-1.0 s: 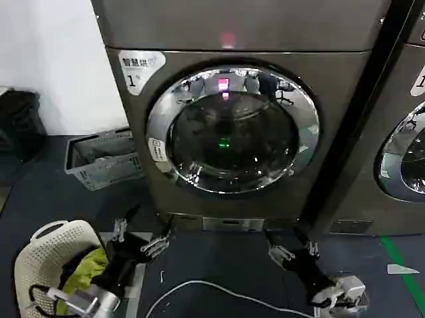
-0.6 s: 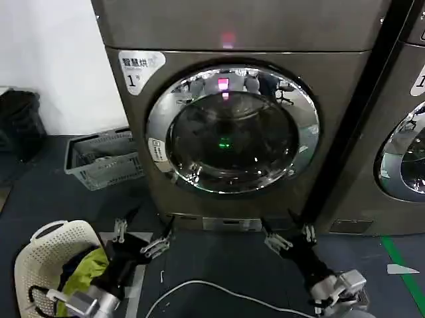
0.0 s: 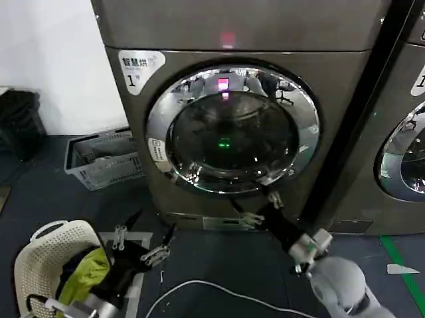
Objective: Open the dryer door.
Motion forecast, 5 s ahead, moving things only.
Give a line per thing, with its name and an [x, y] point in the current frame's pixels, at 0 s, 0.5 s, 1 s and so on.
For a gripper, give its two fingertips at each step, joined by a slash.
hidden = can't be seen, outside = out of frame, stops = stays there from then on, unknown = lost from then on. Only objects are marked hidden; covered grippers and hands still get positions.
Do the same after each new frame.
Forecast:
round chrome and glass dryer door: [232, 130] [232, 130] [232, 130] [232, 130] [232, 130] [232, 134] [231, 144] [237, 168] [253, 188] [263, 198] [307, 212]
left gripper: [141, 210]/[175, 223] [134, 209]/[168, 222] [130, 210]/[164, 223] [127, 210]/[161, 222] [124, 211]/[158, 223] [117, 210]/[152, 223] [101, 204]/[137, 217] [77, 187]/[112, 201] [121, 180]/[148, 202] [188, 191]/[214, 220] [246, 199]/[269, 232]
right gripper: [230, 199]/[256, 180] [207, 182]/[234, 164] [179, 168]/[211, 147] [166, 167]/[193, 145] [155, 166]/[176, 146] [150, 175]/[168, 152] [158, 201]/[169, 167] [201, 253]/[193, 205] [261, 269]/[250, 221] [364, 257]/[361, 216] outside

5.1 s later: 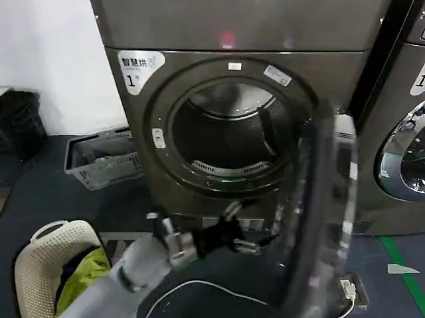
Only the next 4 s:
round chrome and glass dryer door: [317, 215] [362, 206] [390, 191] [392, 176] stops
left gripper: [258, 201]/[280, 234] [315, 197]/[331, 234] [360, 194]/[375, 231] [355, 198]/[373, 236] [286, 210]/[305, 247] [195, 213]/[213, 237] [103, 215]/[122, 226] [70, 217]/[88, 224] [50, 218]/[68, 225]

